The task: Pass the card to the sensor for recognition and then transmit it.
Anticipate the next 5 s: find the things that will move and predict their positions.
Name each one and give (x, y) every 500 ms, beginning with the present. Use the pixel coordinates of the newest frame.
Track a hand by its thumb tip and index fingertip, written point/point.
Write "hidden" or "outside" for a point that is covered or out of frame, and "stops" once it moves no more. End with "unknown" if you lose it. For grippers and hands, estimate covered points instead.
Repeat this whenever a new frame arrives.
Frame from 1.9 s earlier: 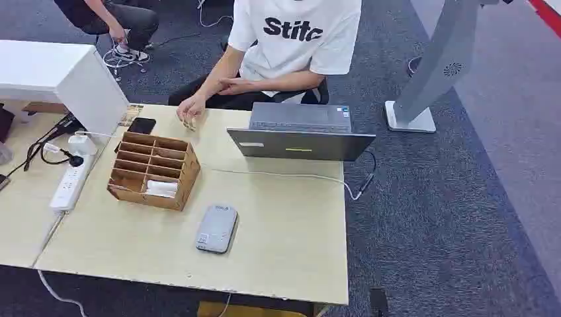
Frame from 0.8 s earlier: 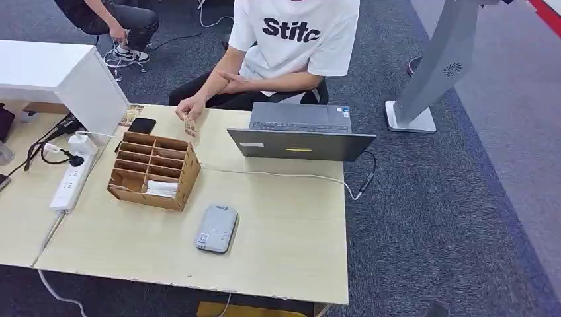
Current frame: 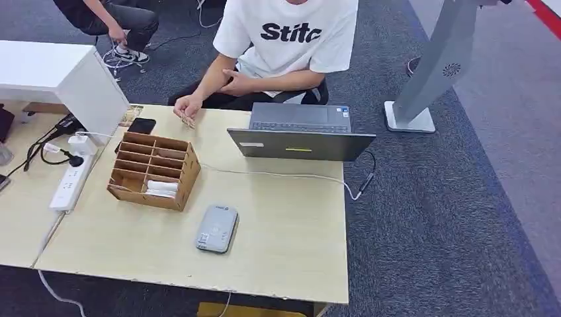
gold patterned card: (187, 120) (184, 97) (151, 60) (120, 25) (77, 30) (100, 47) (114, 56) (108, 57) (124, 68) (160, 106) (183, 134)
robot hand: outside outside outside outside (63, 45)/(25, 8) (80, 52)/(52, 10) (93, 56)/(84, 25) (95, 60)/(88, 43) (107, 73)/(106, 53) (151, 110)/(151, 91) (181, 138)/(180, 120)
human hand on the left: (188, 116)/(181, 116) (186, 95)/(180, 99) (153, 54)/(145, 57) (126, 17)/(117, 20) (90, 23)/(83, 21) (110, 46)/(103, 41) (123, 62)/(116, 53) (148, 70)/(138, 67) (178, 110)/(171, 109) (185, 118)/(179, 117) (185, 118)/(180, 116)

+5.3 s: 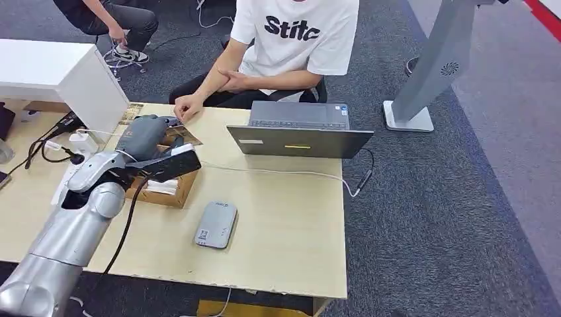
gold patterned card: (181, 136) (190, 150) (198, 165) (205, 178) (209, 188) (205, 193) (201, 193) (197, 186) (192, 174) (175, 129) (157, 92)
robot hand: (180, 140)/(179, 122) (189, 154)/(190, 137) (199, 168)/(200, 152) (206, 182)/(209, 167) (209, 195)/(214, 180) (204, 199)/(211, 187) (200, 198)/(207, 188) (196, 190)/(203, 180) (190, 178)/(198, 166) (172, 133)/(173, 117) (155, 97)/(154, 77)
human hand on the left: (185, 118)/(180, 117) (185, 118)/(180, 117) (185, 118)/(180, 117) (185, 118)/(180, 117) (185, 118)/(180, 117) (185, 118)/(180, 117) (185, 118)/(180, 117) (185, 118)/(180, 117) (185, 118)/(180, 117) (179, 97)/(171, 98) (159, 81)/(154, 91)

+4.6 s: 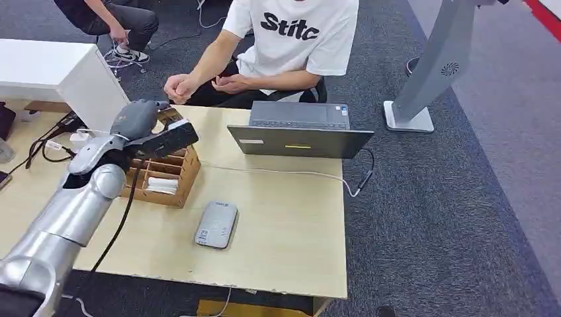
gold patterned card: (171, 118) (153, 85) (160, 86) (175, 102) (190, 119) (202, 132) stops
robot hand: (167, 123)/(167, 105) (152, 90)/(151, 70) (159, 89)/(159, 67) (162, 111)/(167, 79) (166, 133)/(176, 91) (164, 153)/(177, 104) (140, 167)/(152, 124) (123, 181)/(139, 140) (124, 187)/(140, 147) (129, 191)/(142, 153) (137, 193)/(147, 158)
human hand on the left: (177, 92)/(169, 93) (154, 78)/(150, 90) (162, 75)/(159, 88) (175, 93)/(170, 103) (187, 112)/(181, 117) (197, 126)/(190, 129) (197, 126)/(190, 129) (198, 126)/(191, 129) (198, 126)/(191, 129) (198, 126)/(191, 129) (194, 126)/(186, 129)
human hand on the right: (217, 80)/(212, 83) (219, 74)/(215, 80) (219, 74)/(215, 79) (221, 78)/(218, 83) (224, 82)/(222, 86) stops

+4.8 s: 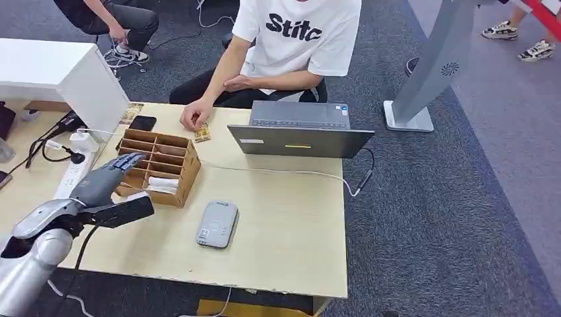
gold patterned card: hidden hidden hidden hidden hidden (144, 188) (136, 173) (129, 158) (117, 137) (73, 66) (76, 61)
robot hand: (133, 193)/(146, 156) (141, 193)/(150, 161) (148, 195)/(155, 169) (152, 196)/(161, 180) (156, 189)/(162, 184) (154, 184)/(159, 180) (146, 169)/(151, 162) (139, 154)/(143, 144) (127, 134)/(132, 125) (82, 64)/(88, 55) (86, 59)/(90, 50)
human hand on the left: (198, 126)/(191, 129) (188, 126)/(179, 129) (180, 130)/(169, 134) (176, 139)/(165, 145) (175, 140)/(165, 146) (174, 138)/(162, 145) (166, 128)/(150, 135) (158, 117)/(139, 124) (131, 121)/(123, 130) (103, 63)/(95, 75) (97, 53)/(90, 67)
human hand on the right: (224, 83)/(225, 88) (223, 83)/(219, 88) (223, 82)/(215, 87) stops

